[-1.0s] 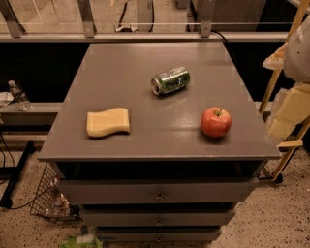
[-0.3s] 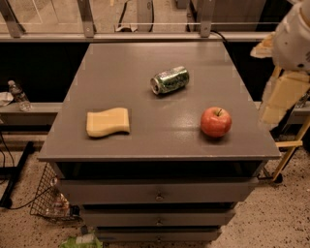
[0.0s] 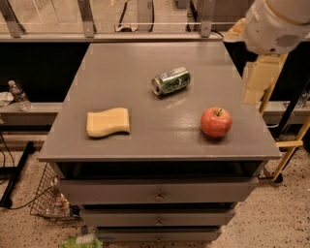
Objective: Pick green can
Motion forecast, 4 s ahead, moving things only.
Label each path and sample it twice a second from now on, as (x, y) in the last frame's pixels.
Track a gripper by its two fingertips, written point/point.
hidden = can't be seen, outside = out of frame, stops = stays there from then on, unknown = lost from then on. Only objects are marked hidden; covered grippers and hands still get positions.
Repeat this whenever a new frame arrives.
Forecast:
robot gripper: (248, 107)/(224, 39) (223, 94)/(194, 29) (203, 85)/(173, 28) (191, 90)/(162, 42) (187, 92)/(159, 48) (186, 92)/(158, 51) (183, 95)/(159, 59) (180, 96)/(161, 66) (175, 91)/(165, 71)

